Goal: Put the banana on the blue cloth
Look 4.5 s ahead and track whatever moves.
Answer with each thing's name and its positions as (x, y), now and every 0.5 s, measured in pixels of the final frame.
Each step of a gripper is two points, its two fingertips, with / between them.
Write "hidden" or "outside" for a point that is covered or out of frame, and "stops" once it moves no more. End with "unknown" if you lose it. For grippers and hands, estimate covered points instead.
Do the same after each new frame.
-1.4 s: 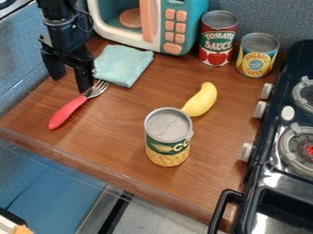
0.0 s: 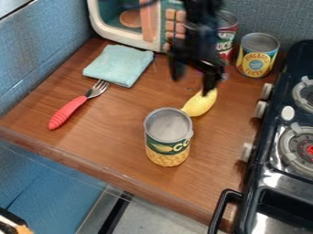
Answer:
yellow toy banana: (202, 101) (203, 102) (205, 103) (206, 102) (207, 101) (201, 99) (193, 98) (167, 87) (140, 77) (114, 66)
black robot gripper: (176, 80)/(206, 95) (186, 94)/(212, 107) (192, 101)/(214, 112) (190, 97)/(210, 106) (188, 93)/(207, 100) (185, 102)/(212, 114) (179, 105)/(202, 111) (154, 94)/(176, 101) (129, 83)/(150, 90) (104, 72)/(124, 79)

